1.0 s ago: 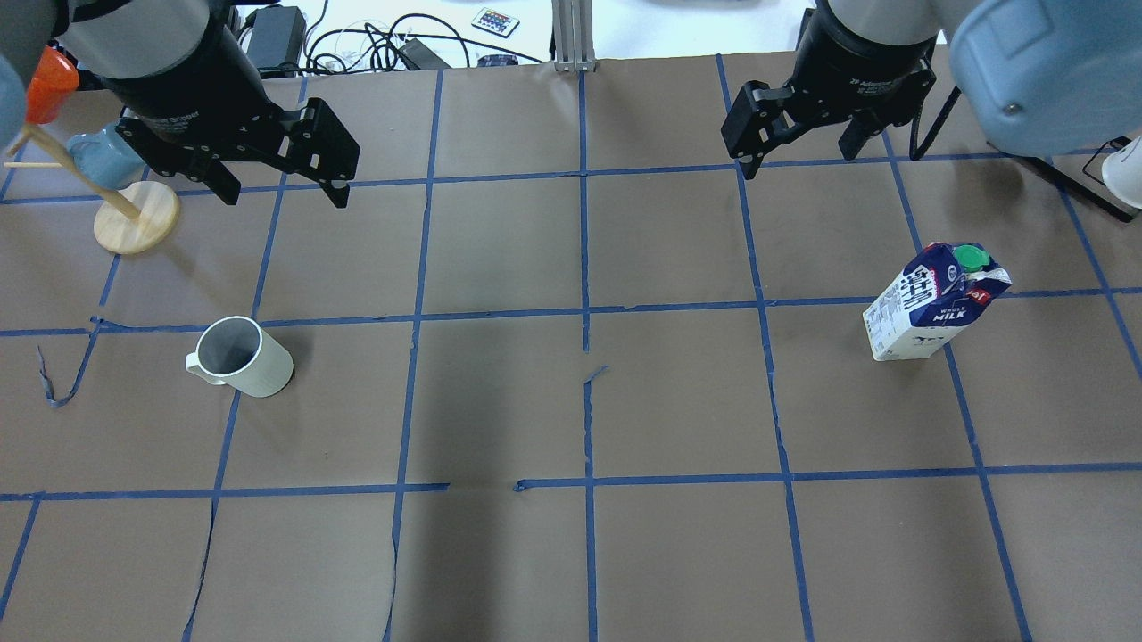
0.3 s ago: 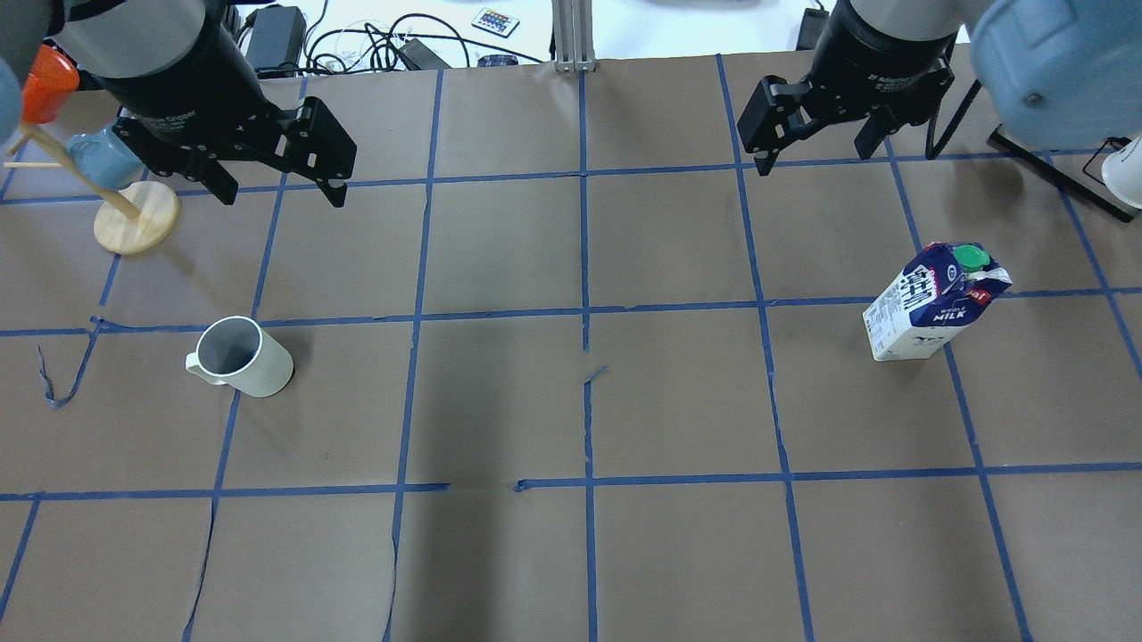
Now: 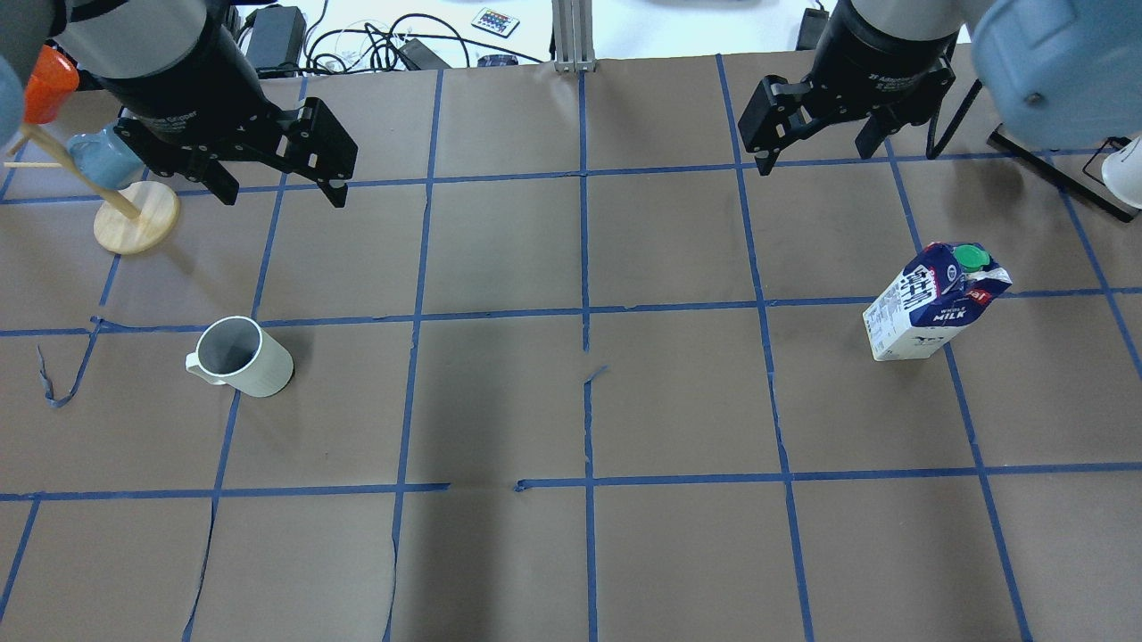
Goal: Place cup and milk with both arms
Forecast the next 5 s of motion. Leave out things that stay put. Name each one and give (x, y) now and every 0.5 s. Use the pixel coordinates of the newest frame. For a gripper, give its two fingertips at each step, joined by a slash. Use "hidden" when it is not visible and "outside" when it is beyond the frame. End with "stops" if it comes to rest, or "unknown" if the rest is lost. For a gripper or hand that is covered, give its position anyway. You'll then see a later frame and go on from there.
white mug: (243, 357) (243, 357) (243, 357) (243, 357) (243, 357) (243, 357) (243, 357) (249, 353) (287, 346) (441, 388) (572, 417)
robot's left gripper: (239, 198)/(338, 198) (241, 200)/(340, 200) (240, 201)/(339, 201) (236, 208)/(334, 210) (219, 252)/(299, 257) (240, 330)/(308, 333) (242, 355)/(299, 359) (267, 355)/(273, 355) (308, 320)/(312, 320) (513, 346)/(516, 345) (606, 387)/(609, 386)
robot's right gripper: (764, 166)/(856, 152) (765, 167)/(857, 154) (770, 169)/(862, 154) (771, 170)/(863, 155) (791, 168)/(883, 154) (913, 189)/(998, 176) (918, 242)/(992, 229) (909, 256)/(979, 244) (911, 264)/(975, 254) (924, 267)/(962, 260) (940, 253)/(959, 250)

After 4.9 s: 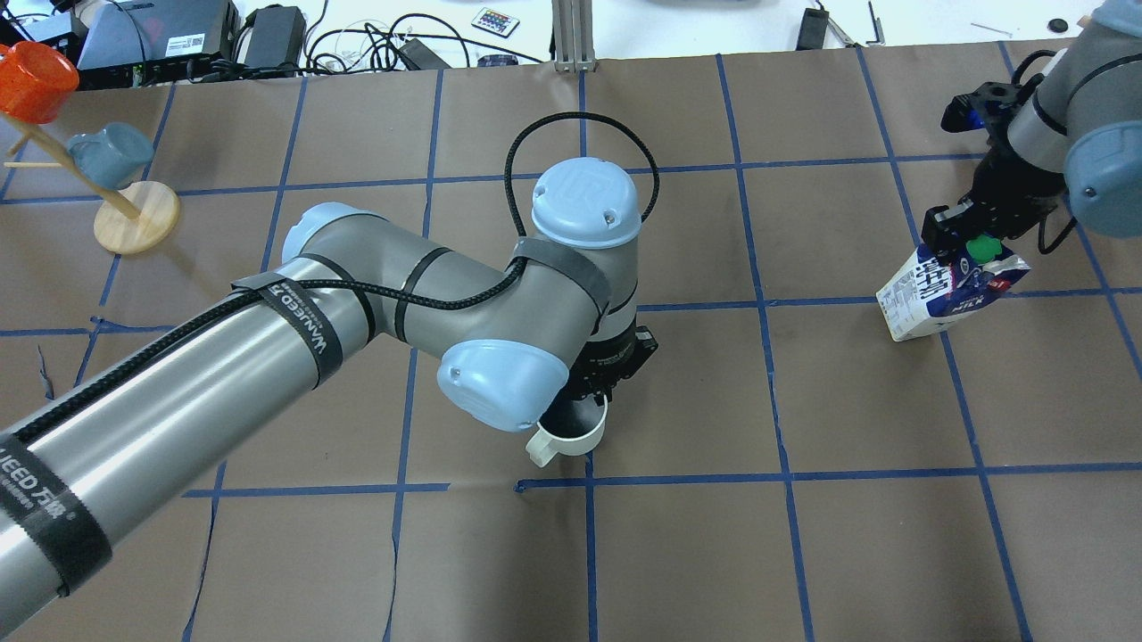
white mug: (571, 423) (575, 384) (580, 346) (583, 312) stops
blue and white milk carton: (946, 289) (912, 271) (879, 253) (846, 238) (792, 249) (717, 261) (672, 269) (647, 275) (642, 271) stops
robot's left gripper: (599, 393)/(602, 391) (632, 322)/(634, 321) (612, 299)/(615, 297) (583, 285)/(615, 270) (503, 264)/(576, 243) (399, 283)/(491, 272) (290, 241)/(384, 240) (238, 217)/(331, 220) (234, 213)/(327, 217) stops
robot's right gripper: (938, 259)/(957, 255) (950, 210)/(967, 207) (894, 196)/(911, 195) (841, 203)/(857, 203) (790, 213)/(805, 214) (712, 225)/(725, 227) (656, 235)/(669, 237) (638, 243)/(653, 244) (630, 247)/(663, 250) (621, 208)/(687, 213) (728, 115)/(813, 111)

